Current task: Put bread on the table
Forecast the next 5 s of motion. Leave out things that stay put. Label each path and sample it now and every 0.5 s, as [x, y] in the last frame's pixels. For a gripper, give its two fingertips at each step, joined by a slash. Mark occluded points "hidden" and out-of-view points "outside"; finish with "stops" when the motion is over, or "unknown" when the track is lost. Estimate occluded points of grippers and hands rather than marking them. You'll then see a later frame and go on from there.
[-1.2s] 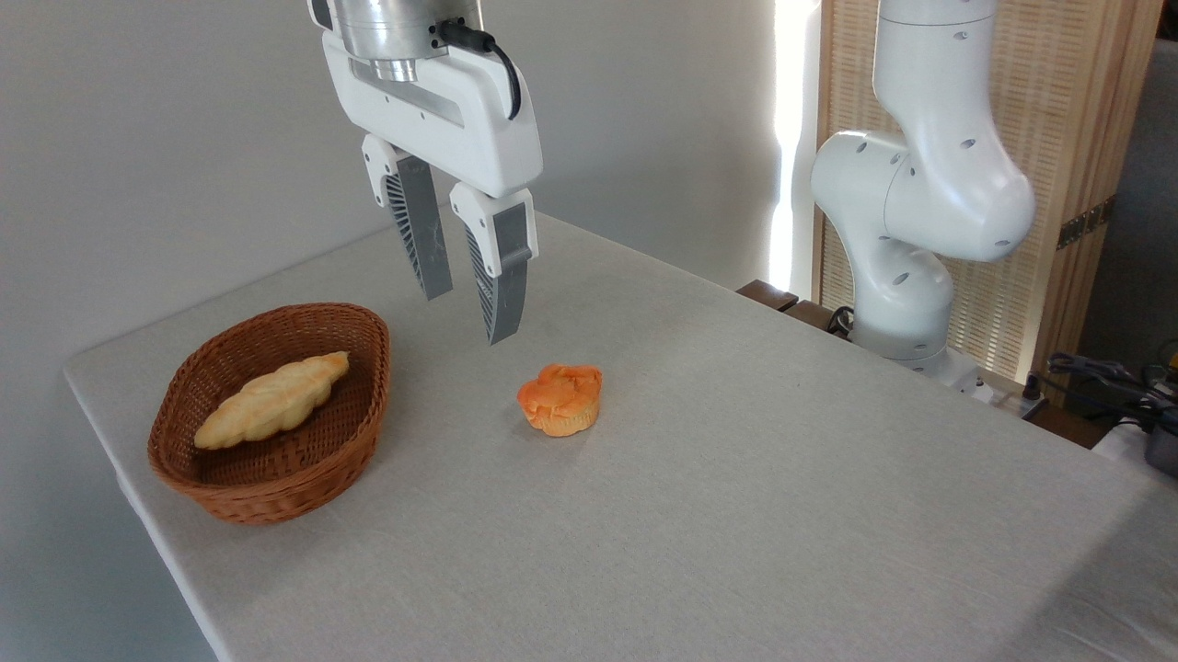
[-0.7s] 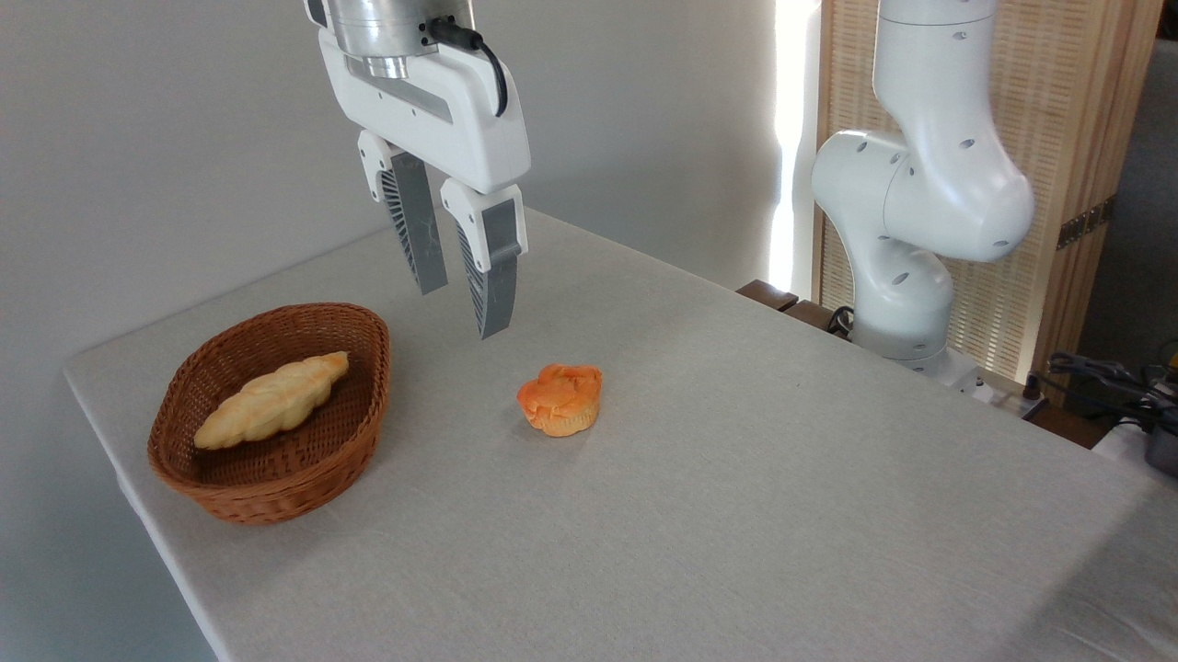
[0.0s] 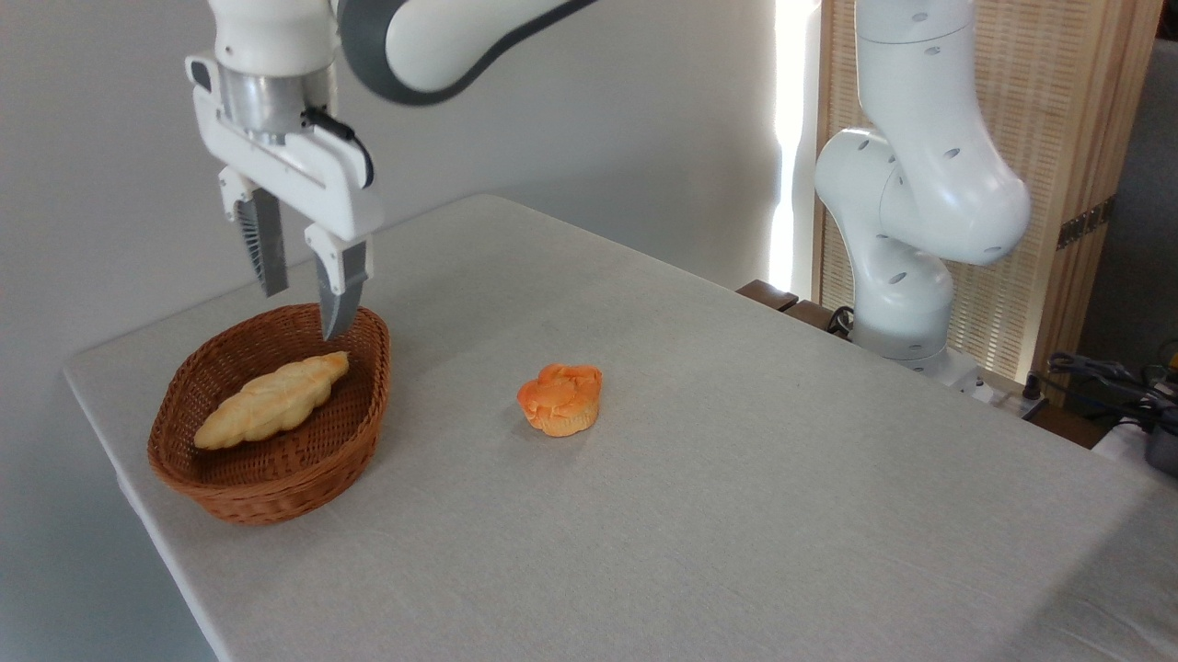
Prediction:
long golden bread loaf: [271, 401] [271, 402] [272, 404] [272, 407] [272, 410] [274, 407] [262, 398] [373, 377] [515, 355] [535, 363] [547, 366]
robot gripper: [276, 292]/[337, 336] [243, 341]/[299, 387] [249, 372]/[295, 416] [259, 382]/[295, 420] [267, 388]/[293, 419] [275, 392]/[290, 410] [261, 383]/[276, 396] [371, 365]/[384, 378] [512, 346]/[523, 359] [531, 357]/[540, 368] [533, 359]/[556, 387]

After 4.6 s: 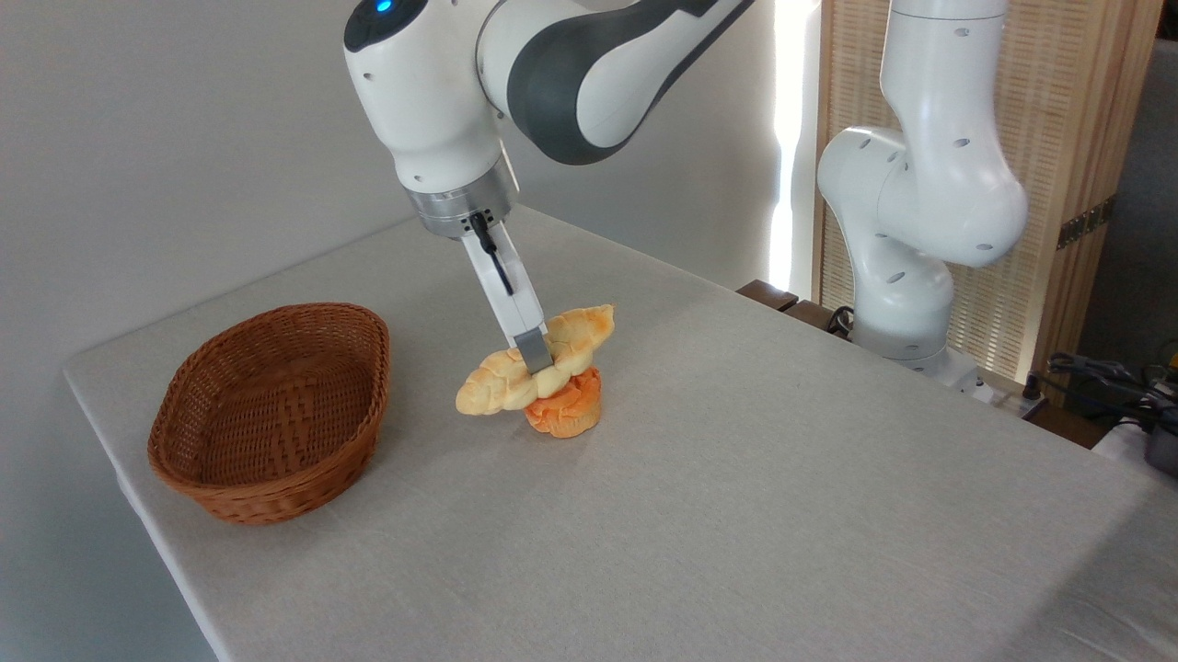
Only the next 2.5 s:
robot gripper: [532, 359]/[541, 370] [534, 359]/[560, 392] [471, 314]/[509, 353] [423, 285]/[473, 327] [427, 289]/[481, 332] [431, 292]/[488, 336]

